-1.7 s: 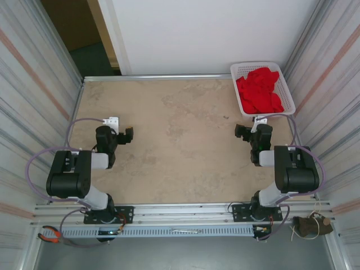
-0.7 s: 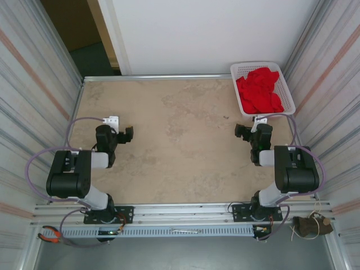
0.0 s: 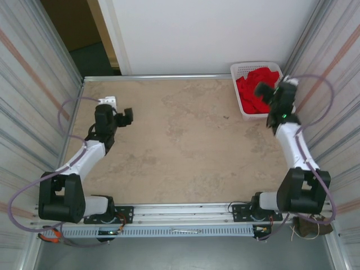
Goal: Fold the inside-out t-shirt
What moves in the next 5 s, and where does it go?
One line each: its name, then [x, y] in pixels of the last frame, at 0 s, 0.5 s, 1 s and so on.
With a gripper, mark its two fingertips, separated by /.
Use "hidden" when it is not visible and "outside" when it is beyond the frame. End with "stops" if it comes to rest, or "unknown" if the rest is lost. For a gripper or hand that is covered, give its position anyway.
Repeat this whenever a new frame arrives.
red t-shirt: [259, 92] [259, 92] [259, 92] [259, 87] [233, 75] [186, 103] [171, 118] [171, 115] [173, 110] [179, 101] [182, 112]
robot's left gripper: [108, 111]/[128, 110] [131, 107]/[150, 107] [137, 107]/[154, 107] [138, 108]/[156, 107] [137, 102]/[155, 101] [136, 111]/[154, 108] [129, 122]/[147, 117] [137, 134]/[149, 129] [147, 126]/[148, 126] [137, 74]/[137, 74] [143, 81]/[144, 81]
robot's right gripper: [262, 87]/[281, 97] [250, 85]/[263, 93] [242, 93]/[251, 98] [264, 65]/[264, 66] [237, 9]/[237, 10] [184, 52]/[187, 55] [193, 93]/[204, 97] [185, 119]/[195, 123] [188, 124]/[188, 124] [204, 62]/[204, 62] [207, 71]/[207, 72]

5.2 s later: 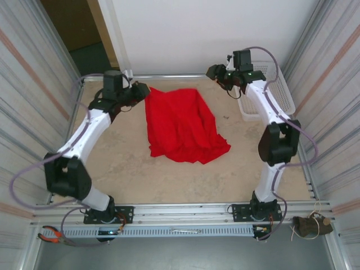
red t-shirt: [182, 127] [181, 130] [181, 130] [181, 130] [184, 130] [193, 129] [201, 125] [197, 97] [190, 74] [188, 79] [186, 99]
robot's left gripper: [148, 91]/[149, 89] [138, 105]/[148, 98] [129, 126]/[140, 119] [130, 125]/[141, 118] [131, 130]/[142, 123] [141, 135]/[152, 129] [155, 130]/[165, 125] [150, 88]/[150, 87] [114, 34]/[115, 34] [125, 62]/[126, 62] [124, 69]/[124, 69]
robot's right gripper: [207, 74]/[215, 80] [185, 121]/[197, 119] [178, 129]/[186, 128] [183, 129]/[186, 128] [198, 107]/[198, 107] [223, 88]/[223, 88] [230, 87]/[231, 87] [251, 57]/[251, 58] [261, 40]/[261, 40] [239, 58]/[239, 59] [239, 57]/[239, 57]

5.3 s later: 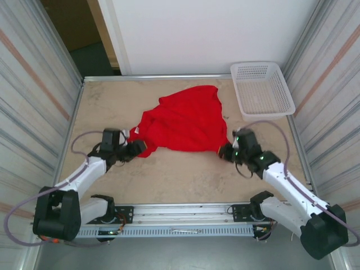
red t-shirt: [185, 123] [183, 128] [183, 128] [181, 103] [182, 85] [187, 88] [193, 97] [190, 111] [183, 124] stops
robot's left gripper: [139, 151]/[146, 146] [130, 136]/[140, 130] [139, 141]/[143, 138] [117, 76]/[117, 76] [106, 52]/[106, 52] [93, 27]/[94, 27] [105, 55]/[105, 55] [126, 108]/[126, 107] [113, 107]/[122, 98] [117, 144]/[126, 135] [120, 139]/[124, 136]
robot's right gripper: [220, 151]/[220, 151] [222, 153]/[222, 153] [221, 145]/[221, 145] [245, 87]/[245, 87] [259, 57]/[259, 57] [274, 33]/[274, 33] [279, 4]/[279, 4] [207, 62]/[211, 64] [205, 96]/[216, 100] [207, 162]/[222, 165] [205, 165]/[214, 167]

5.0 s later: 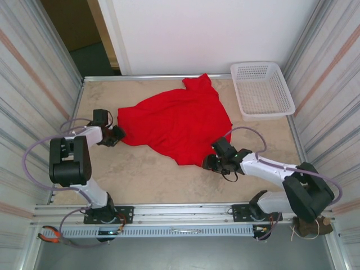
red t-shirt: [183, 124] [182, 119] [182, 115] [182, 115] [188, 93] [191, 73] [183, 87] [173, 87] [174, 82] [182, 118] [183, 123]
robot's left gripper: [120, 139]/[124, 136] [120, 123]/[120, 123] [125, 125]/[125, 125] [124, 123]/[124, 123] [120, 109]/[120, 109] [87, 26]/[87, 26] [90, 30]/[90, 30] [106, 44]/[107, 44] [117, 85]/[117, 84] [141, 147]/[149, 140] [150, 108]/[160, 101]
robot's right gripper: [205, 165]/[214, 167] [217, 123]/[217, 123] [203, 109]/[213, 114] [202, 143]/[213, 148] [213, 111]/[213, 111] [285, 13]/[285, 13] [256, 29]/[256, 29] [220, 34]/[220, 34] [219, 87]/[219, 87] [226, 143]/[230, 145] [222, 133]/[232, 139]

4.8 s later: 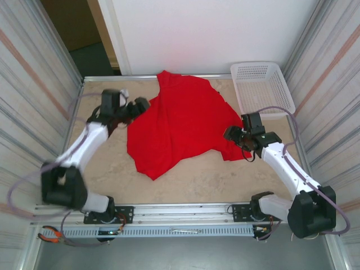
red t-shirt: [183, 123] [183, 123] [165, 130] [166, 132] [166, 132] [170, 127] stops
robot's left gripper: [139, 114]/[149, 106] [144, 114]/[153, 106] [130, 142]/[137, 131] [140, 119]/[150, 109] [140, 125]/[150, 116] [140, 121]/[151, 113] [168, 154]/[180, 162] [148, 161]/[163, 165] [128, 173]/[140, 166] [132, 170]/[141, 165] [131, 165]/[142, 160]
robot's right gripper: [228, 134]/[239, 141] [213, 131]/[222, 137] [200, 110]/[207, 116] [201, 99]/[209, 104] [188, 126]/[195, 129] [206, 116]/[214, 121] [220, 133]/[231, 140] [221, 146]/[232, 154] [210, 156]/[222, 162] stops

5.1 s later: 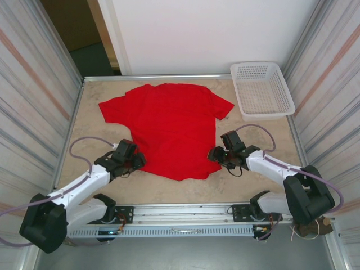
robot's left gripper: [132, 165]/[143, 160] [139, 162]/[142, 161] [135, 151]/[140, 148] [138, 157]/[151, 153] [155, 163]/[170, 167] [190, 165]/[199, 177] [195, 173]/[195, 173] [200, 146]/[201, 146] [185, 168]/[186, 168] [186, 152]/[186, 152] [184, 147]/[184, 147]
robot's right gripper: [210, 157]/[220, 161] [211, 158]/[220, 162] [212, 156]/[220, 160] [210, 159]/[221, 163] [220, 145]/[221, 145] [222, 147]/[222, 147] [222, 148]/[222, 148] [222, 148]/[222, 148] [219, 146]/[228, 152] [195, 155]/[207, 165] [187, 146]/[196, 160]

